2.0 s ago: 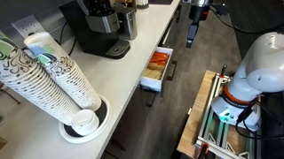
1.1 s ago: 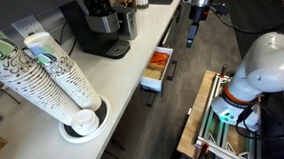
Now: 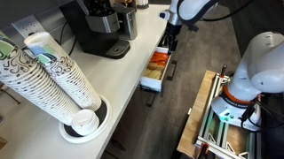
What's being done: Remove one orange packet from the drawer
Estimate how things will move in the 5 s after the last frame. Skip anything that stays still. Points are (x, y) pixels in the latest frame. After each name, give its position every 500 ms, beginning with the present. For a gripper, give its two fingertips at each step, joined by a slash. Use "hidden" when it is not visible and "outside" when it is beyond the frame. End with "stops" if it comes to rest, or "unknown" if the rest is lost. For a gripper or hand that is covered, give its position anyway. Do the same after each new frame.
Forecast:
gripper: (165, 46)/(169, 54) (163, 45)/(167, 54) (163, 45)/(167, 54) (165, 47)/(168, 56) (167, 51)/(169, 59) (165, 53)/(166, 61) (163, 54)/(165, 61) (163, 54)/(164, 61) (162, 53)/(163, 60) (161, 56)/(163, 63) (160, 58)/(162, 64)

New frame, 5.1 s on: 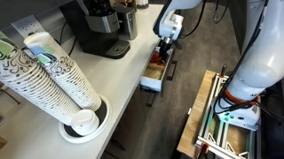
orange stick packet: (158, 60) (158, 60) (158, 60) (158, 58) (158, 57) (161, 55) (162, 53) (159, 54) (147, 57) (139, 59) (138, 61)
gripper: (159, 58)/(161, 63) (158, 58)/(160, 63) (158, 60)/(159, 61) (158, 58)/(158, 59) (160, 56)/(161, 56) (167, 53)/(167, 53) (167, 49)/(168, 50) (165, 51)/(166, 51) (152, 54)/(153, 55) (141, 57)/(142, 58) (138, 56)/(141, 60)

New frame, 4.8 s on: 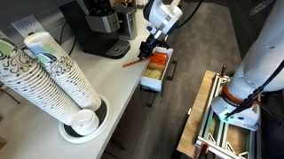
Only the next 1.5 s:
gripper: (139, 58)/(140, 60) (141, 49)/(143, 56) (149, 42)/(150, 50) (155, 38)/(156, 45)

